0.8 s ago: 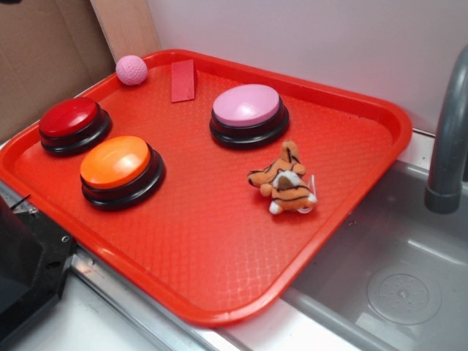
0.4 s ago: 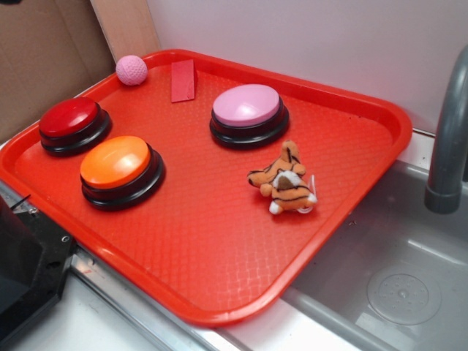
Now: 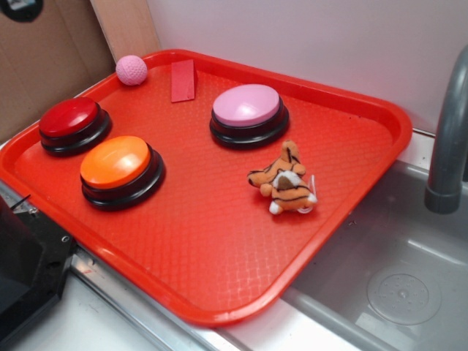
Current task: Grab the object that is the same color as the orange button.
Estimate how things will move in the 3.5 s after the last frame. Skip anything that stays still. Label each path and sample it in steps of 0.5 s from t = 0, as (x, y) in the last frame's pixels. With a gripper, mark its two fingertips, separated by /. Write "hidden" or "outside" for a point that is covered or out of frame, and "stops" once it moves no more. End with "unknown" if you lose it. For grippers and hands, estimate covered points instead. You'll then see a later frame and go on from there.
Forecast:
orange plush tiger: (284, 182) (284, 182) (286, 182) (288, 182) (295, 176) (288, 169) (255, 140) (190, 67)
robot's right gripper: (23, 15)/(47, 32) (144, 41)/(142, 77) (265, 101)/(246, 151) (320, 154)/(284, 199) (332, 188)/(294, 227) (328, 199)/(302, 225) (281, 165)/(273, 189) (202, 95)/(213, 114)

